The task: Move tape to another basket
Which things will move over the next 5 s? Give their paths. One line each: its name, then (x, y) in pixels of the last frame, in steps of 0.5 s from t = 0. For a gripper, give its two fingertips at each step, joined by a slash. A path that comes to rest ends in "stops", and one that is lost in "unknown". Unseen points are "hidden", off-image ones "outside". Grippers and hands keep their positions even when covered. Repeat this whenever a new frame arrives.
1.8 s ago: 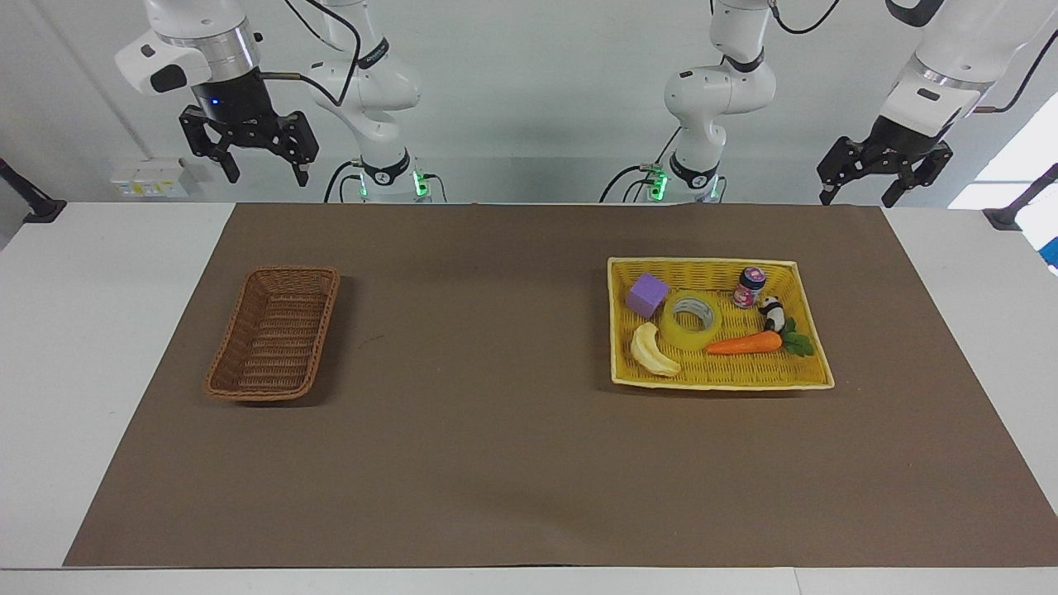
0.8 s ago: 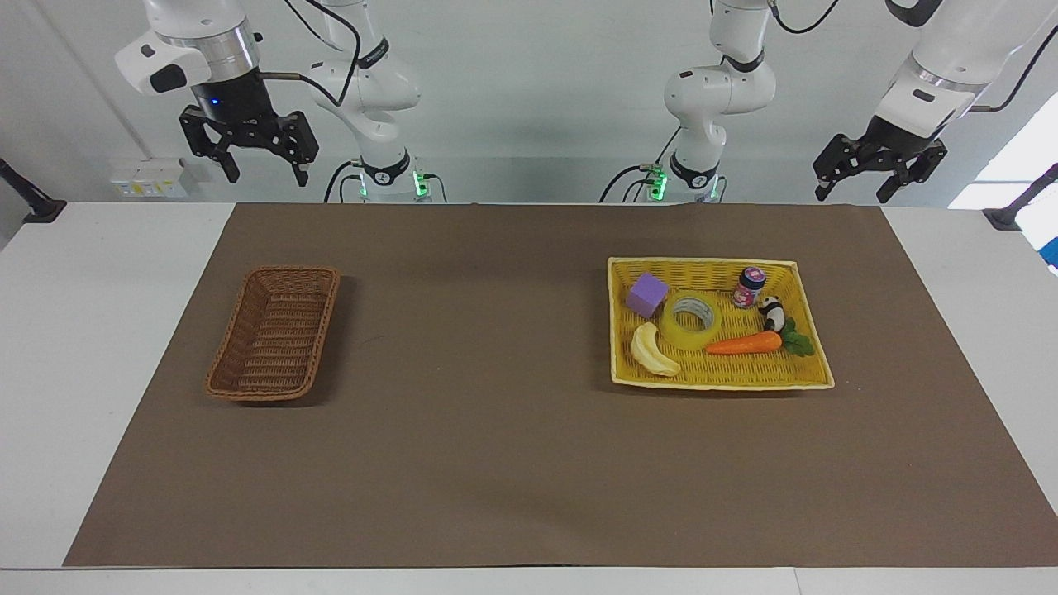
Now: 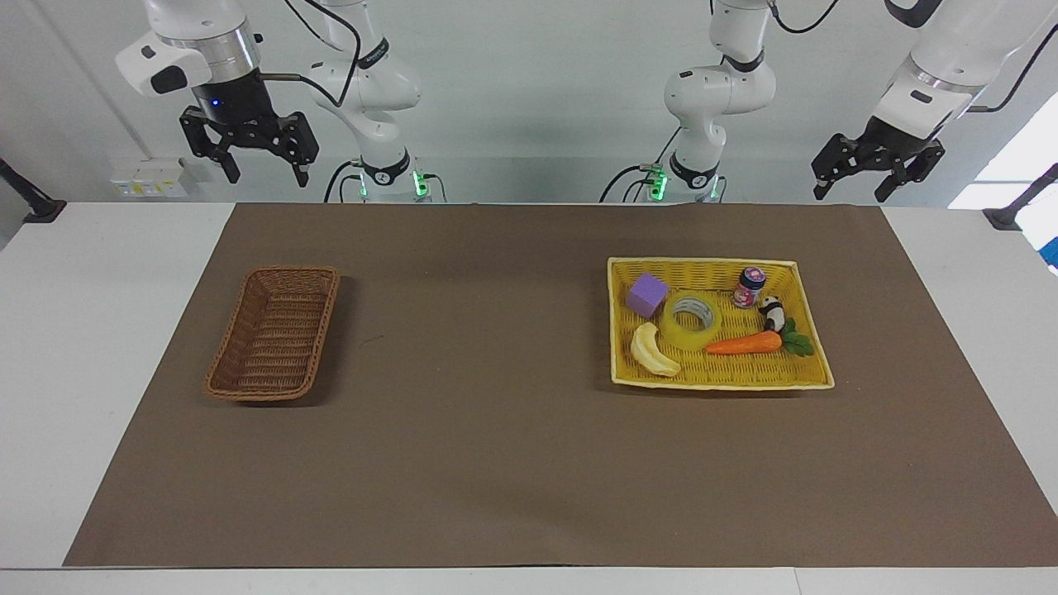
robot's left gripper: (821, 196)/(877, 197) (819, 195)/(875, 197) (812, 201)/(867, 202) (793, 233)/(846, 237) (778, 267)/(828, 275) (738, 302)/(784, 309) (693, 313)/(733, 308) (692, 317)/(716, 313) (705, 321)/(714, 319) (719, 316)/(729, 314) (665, 294)/(675, 292)

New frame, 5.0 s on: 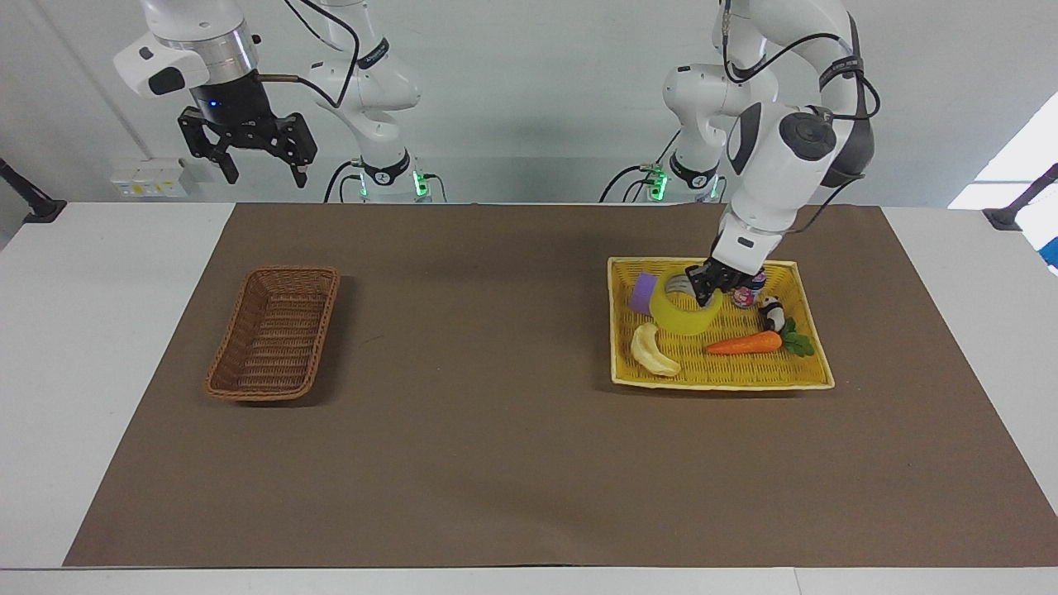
yellow tape roll: (684, 302) (588, 259) (516, 227) (496, 221) (468, 223) (465, 222) (459, 225) (417, 237) (370, 253) (324, 278) (282, 318)
robot's left gripper: (665, 294)/(675, 292) (569, 253)/(580, 253) (524, 231)/(534, 233) (505, 225)/(516, 228) (484, 233)/(494, 236) (481, 232)/(491, 236) (475, 230)/(487, 234) (467, 208)/(509, 217) (540, 247)/(581, 245) (653, 287)/(696, 284) (743, 294)/(794, 299)
robot's right gripper: (237, 179)/(300, 183) (266, 192)/(323, 190) (338, 228)/(385, 212) (404, 239)/(443, 217) (429, 224)/(465, 198) (433, 234)/(462, 211) (448, 228)/(456, 223) (403, 249)/(403, 249) (325, 279)/(325, 279) (284, 315)/(284, 315) (277, 331)/(277, 331)

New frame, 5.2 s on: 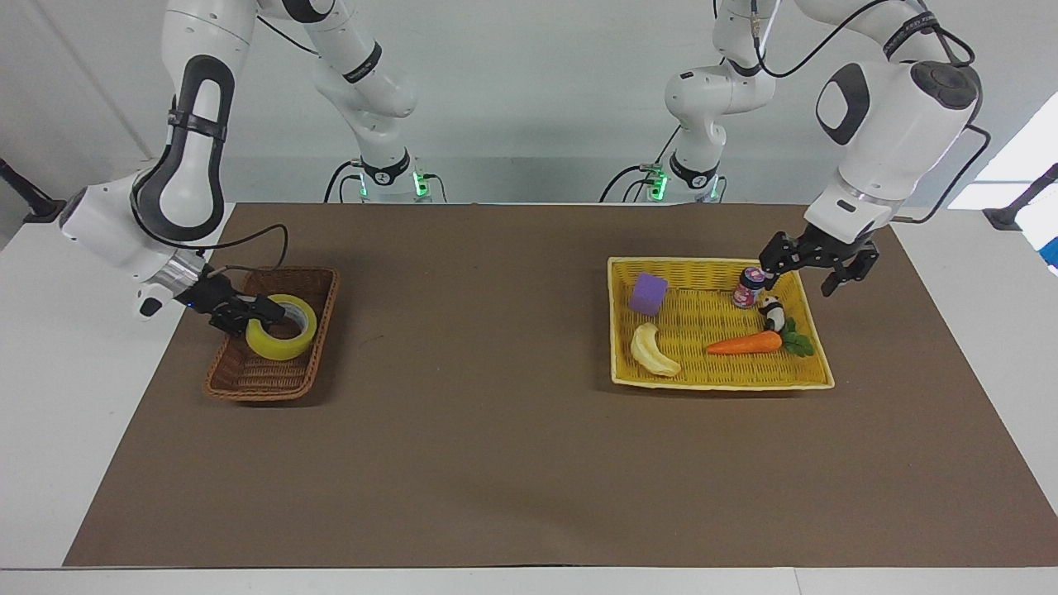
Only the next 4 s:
robot's left gripper: (769, 287)/(823, 292) (806, 246)/(866, 249) (804, 243)/(863, 247) (804, 243)/(863, 247) (798, 242)/(857, 246) (802, 230)/(862, 234) (804, 228)/(863, 231) (802, 216)/(861, 220) (804, 210)/(864, 213)
robot's right gripper: (276, 334)/(276, 334) (274, 337)/(279, 335) (250, 336)/(281, 325) (222, 342)/(259, 330) (212, 317)/(265, 310) (273, 268)/(329, 270) (285, 210)/(344, 216) (213, 167)/(277, 171) (237, 169)/(299, 171)

